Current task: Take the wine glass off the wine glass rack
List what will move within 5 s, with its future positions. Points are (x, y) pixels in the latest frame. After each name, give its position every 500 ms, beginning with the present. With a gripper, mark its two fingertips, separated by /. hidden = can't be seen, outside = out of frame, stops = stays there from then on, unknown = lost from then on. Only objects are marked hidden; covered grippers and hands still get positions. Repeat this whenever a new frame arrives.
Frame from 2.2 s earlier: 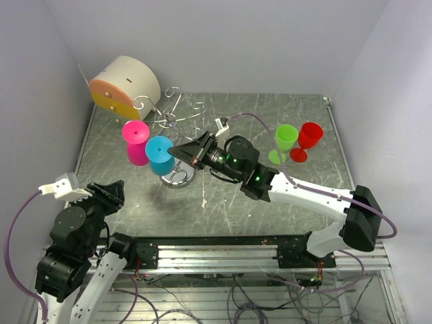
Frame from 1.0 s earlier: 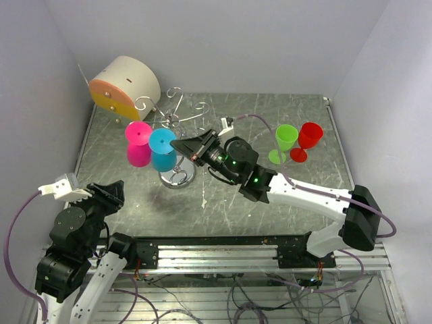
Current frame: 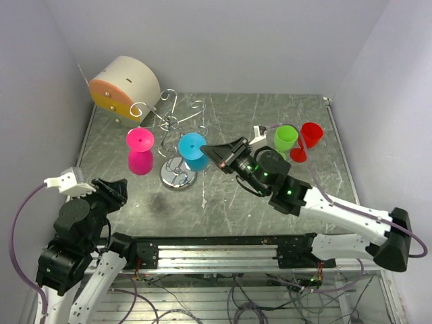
blue wine glass: (194, 153) (219, 138) (204, 128) (192, 134) (187, 135) (184, 139) (188, 141) (179, 153) (168, 173) (166, 180) (164, 183)
robot's left gripper: (115, 184)/(124, 180) (124, 170)/(132, 166) (155, 170)/(157, 163) (164, 179)/(164, 169) (165, 181)/(164, 171) (167, 178)/(166, 177) (169, 177)/(169, 177) (160, 184)/(160, 184) (141, 198)/(141, 198) (137, 204)/(137, 204) (135, 205)/(135, 205)
robot's right gripper: (202, 146)/(202, 146) (227, 130)/(228, 130) (196, 166)/(196, 164) (190, 177)/(190, 176) (178, 181)/(178, 180) (178, 183)/(178, 182) (179, 183)/(180, 183) (206, 178)/(210, 172) (256, 152)/(257, 151) (259, 118)/(260, 118) (281, 79)/(282, 79)

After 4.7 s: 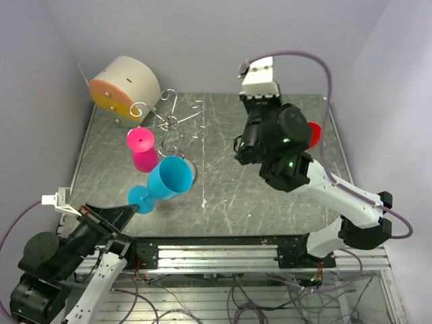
blue wine glass: (165, 182) (163, 184) (162, 186) (167, 178) (186, 166) (191, 162) (190, 156) (190, 157) (191, 158) (197, 148) (217, 122)
robot's left gripper: (136, 204)/(136, 204) (134, 206)/(134, 206) (132, 207)/(132, 207) (136, 201)/(136, 201) (153, 182)/(153, 182) (157, 176)/(157, 176) (156, 174)/(156, 174) (155, 173)/(155, 173) (156, 172)/(156, 172) (156, 172)/(156, 172) (150, 173)/(154, 172)
robot's right gripper: (276, 91)/(278, 91) (287, 71)/(288, 70) (280, 49)/(281, 49) (258, 52)/(259, 52) (242, 133)/(245, 128) (225, 147)/(227, 142) (209, 145)/(212, 140) (210, 142)/(214, 137) (212, 144)/(216, 138) (210, 143)/(211, 142) (246, 106)/(247, 106)

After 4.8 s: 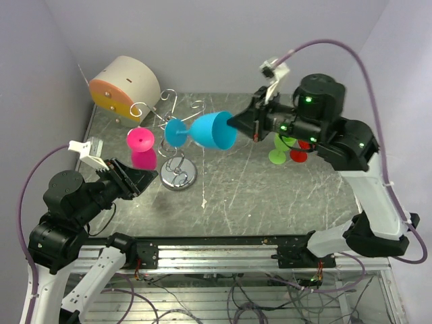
blue wine glass: (207, 130) (238, 104) (253, 103) (251, 131) (254, 140) stops
robot's left gripper: (152, 172)/(156, 172) (134, 177)/(139, 176) (115, 182)/(120, 181) (115, 186)/(121, 185) (117, 187)/(123, 186) (107, 180)/(119, 175) (139, 148)/(149, 142) (133, 159)/(139, 156) (135, 54)/(144, 49) (96, 113)/(101, 107) (135, 147)/(139, 141)
robot's right gripper: (228, 121)/(229, 120) (274, 87)/(275, 87) (263, 108)/(264, 107) (264, 123)/(264, 123) (266, 133)/(267, 133) (265, 123)/(276, 122) (274, 119)/(283, 118) (276, 120)/(284, 120) (271, 121)/(279, 120) stops

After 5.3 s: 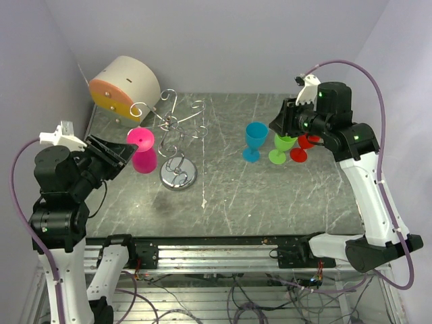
pink wine glass: (142, 151) (142, 151) (141, 151) (138, 150) (132, 149) (132, 141) (142, 138) (148, 149) (136, 138) (158, 114) (186, 116)
robot's left gripper: (131, 151)/(136, 146) (136, 160)/(140, 154) (135, 154)/(139, 149) (137, 148)/(138, 147) (132, 145)/(132, 145) (130, 139)/(130, 139) (140, 133)/(140, 133) (143, 146)/(143, 146) (130, 149)/(130, 149) (139, 130)/(139, 130) (152, 138)/(152, 138)
robot's right gripper: (270, 125)/(278, 123) (270, 125)/(277, 124) (269, 126)/(277, 124) (269, 125)/(277, 124) (269, 124)/(277, 122) (270, 124)/(277, 122) (269, 124)/(277, 122) (267, 124)/(274, 122) (260, 124)/(266, 121) (251, 121)/(252, 114) (249, 126)/(244, 113)

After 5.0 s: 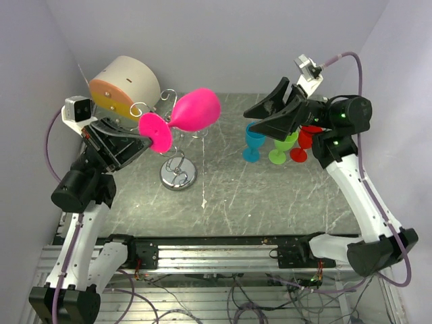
pink wine glass: (186, 116) (186, 123) (189, 124) (235, 96) (283, 84) (272, 142) (270, 155) (267, 156) stops
robot's left gripper: (152, 139)/(152, 139) (148, 149)/(148, 149) (148, 149)/(148, 149) (155, 128)/(152, 129) (101, 150)/(109, 146) (103, 174)/(111, 170) (105, 169)/(114, 166) (107, 167)/(115, 164) (106, 167)/(116, 163) (102, 174)/(112, 169) (102, 174)/(116, 166)
robot's right gripper: (249, 126)/(244, 113) (228, 126)/(220, 112) (208, 127)/(207, 125) (235, 109)/(235, 108) (274, 95)/(276, 94) (267, 146)/(268, 145) (261, 155)/(262, 154) (260, 154)/(261, 154) (257, 156)/(262, 154) (262, 134)/(274, 132) (270, 137)/(296, 138)

